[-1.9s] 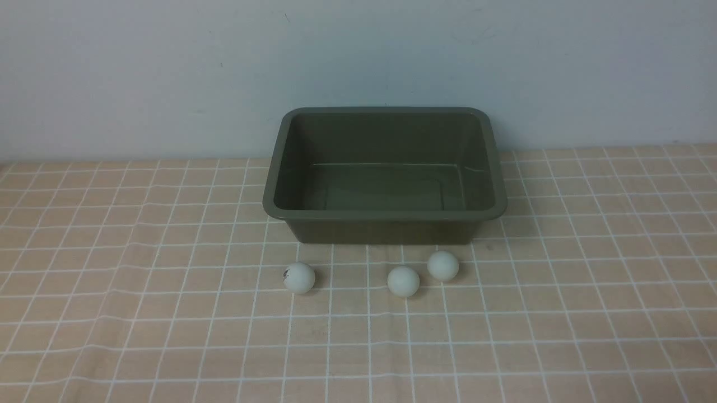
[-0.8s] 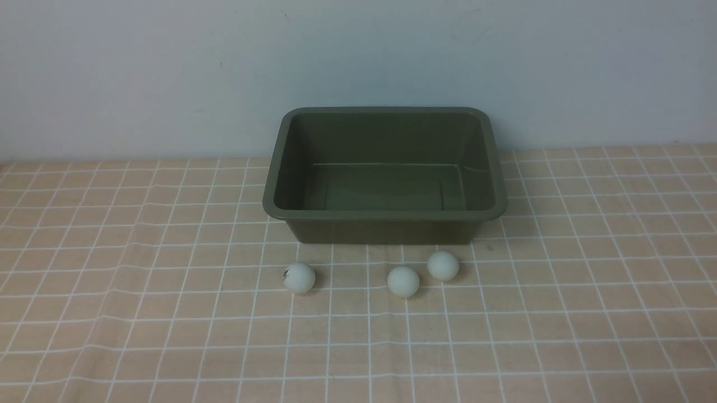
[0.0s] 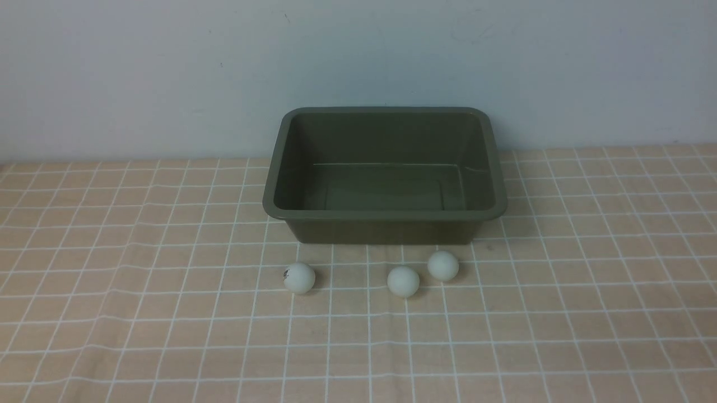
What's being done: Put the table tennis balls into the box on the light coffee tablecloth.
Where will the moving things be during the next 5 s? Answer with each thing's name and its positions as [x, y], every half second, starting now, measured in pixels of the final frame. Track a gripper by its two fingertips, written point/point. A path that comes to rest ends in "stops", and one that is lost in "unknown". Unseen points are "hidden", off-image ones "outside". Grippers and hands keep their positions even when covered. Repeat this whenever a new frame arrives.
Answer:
robot's left gripper: outside outside outside [6, 394]/[41, 394] [10, 369]/[37, 362] [1, 352]/[29, 347] [79, 318]/[109, 328] [176, 266]/[205, 279] [217, 259]/[240, 268] [269, 274]/[293, 285] [285, 275]/[309, 284]

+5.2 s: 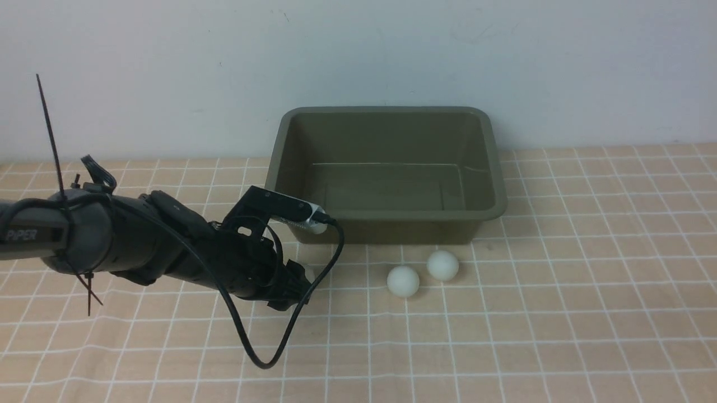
white table tennis ball with logo: hidden hidden [361, 241] [341, 153] [346, 159] [358, 189] [370, 219] [357, 219] [345, 219] stops
robot's left gripper: [285, 282]/[308, 292] [298, 280]/[316, 288] [351, 248]/[367, 258] [330, 132]/[349, 140] [311, 123]/[338, 134] [259, 128]/[270, 141] [80, 194]/[100, 206] [94, 111]/[123, 126] [167, 105]/[202, 124] [162, 102]/[198, 121] [154, 103]/[190, 124]
robot's right gripper: outside outside outside outside outside outside [656, 355]/[675, 325] [612, 295]/[625, 270] [509, 309]/[521, 289] [446, 250]/[462, 237] [408, 279]/[424, 260]

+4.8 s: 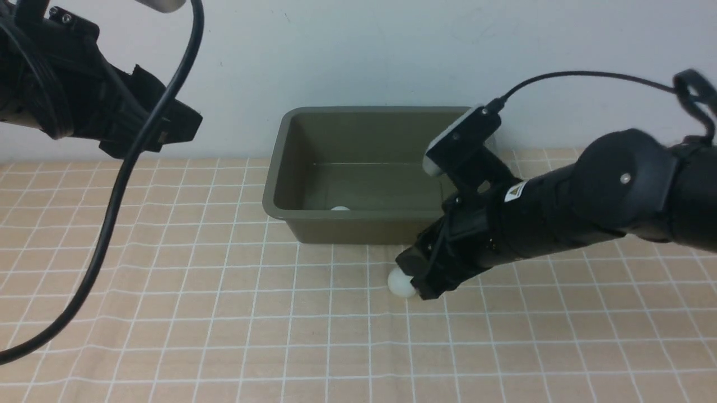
robot's left gripper: [154, 103]/[190, 124] [154, 102]/[190, 123] [154, 102]/[190, 122] [153, 100]/[189, 121] [153, 100]/[189, 121] [154, 102]/[189, 122] [154, 111]/[189, 131] [154, 111]/[189, 131] [154, 111]/[189, 131] [154, 118]/[189, 139] [155, 118]/[189, 139]
robot's right gripper: [407, 264]/[424, 246] [397, 271]/[412, 253] [389, 254]/[407, 239] [376, 244]/[397, 232] [391, 290]/[413, 276] [376, 282]/[410, 267] [398, 279]/[432, 263] [398, 285]/[433, 273] [385, 289]/[419, 276] [390, 287]/[424, 273] [386, 279]/[419, 264]

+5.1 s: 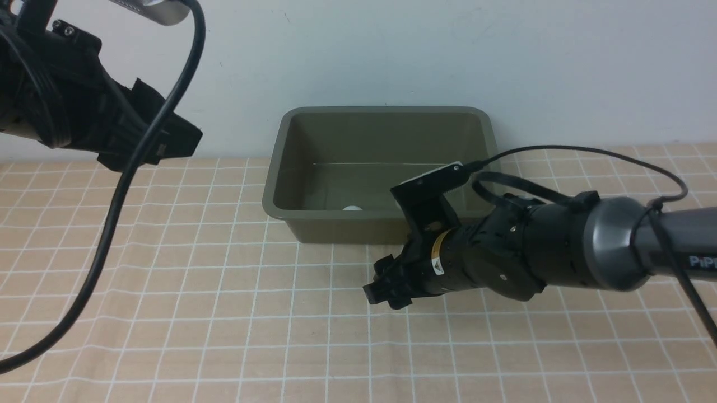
white table tennis ball: hidden hidden [406, 235] [414, 203] [423, 171] [412, 194] [397, 219] [397, 219] [406, 219] [412, 219] [413, 219]
robot's left gripper: [155, 118]/[189, 139] [155, 119]/[189, 139] [155, 119]/[189, 139] [155, 119]/[190, 139] [158, 118]/[193, 138] [159, 118]/[193, 138] [159, 118]/[194, 138] [159, 119]/[194, 138] [161, 131]/[195, 151] [169, 132]/[202, 151] [169, 132]/[202, 151]
robot's right gripper: [386, 281]/[419, 266] [394, 291]/[422, 278] [403, 242]/[428, 230] [402, 201]/[429, 185] [436, 155]/[461, 145] [444, 163]/[480, 148] [475, 155]/[516, 138] [508, 241]/[548, 222] [442, 252]/[472, 244] [433, 272]/[469, 269] [437, 284]/[472, 281]

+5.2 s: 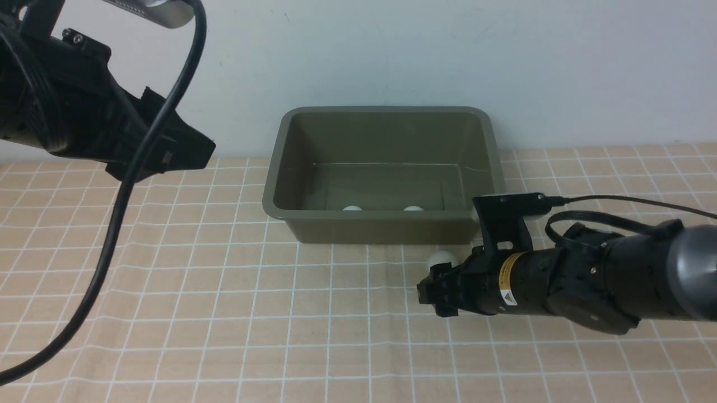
white table tennis ball: [443, 265] hidden hidden hidden hidden hidden [449, 215] [431, 161] [424, 155] [434, 219] [448, 184]
robot's right gripper: [432, 288]/[467, 284] [432, 265]/[467, 258] [430, 271]/[464, 264] [436, 273]/[459, 269] [455, 268]/[478, 263] [468, 260]/[494, 249] [449, 226]/[476, 214] [439, 138]/[464, 129] [414, 153]/[441, 143] [461, 111]/[497, 97] [696, 73]/outside

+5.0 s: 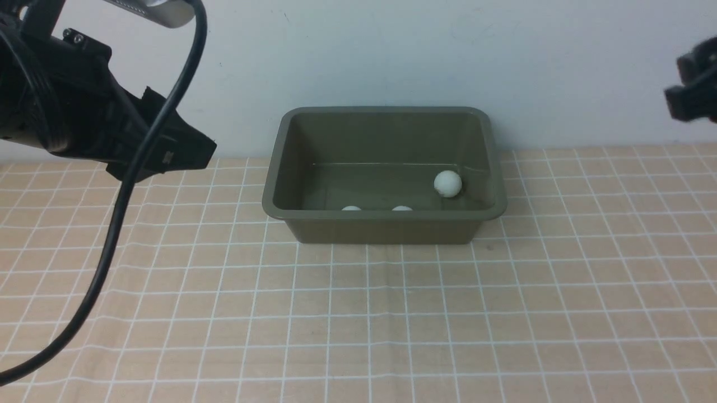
white table tennis ball: [448, 184] [450, 162] stops
robot's right gripper: [696, 73]/outside [623, 144]/[657, 117] outside outside [682, 276]/outside [681, 282]/outside [680, 282]/outside outside outside outside outside

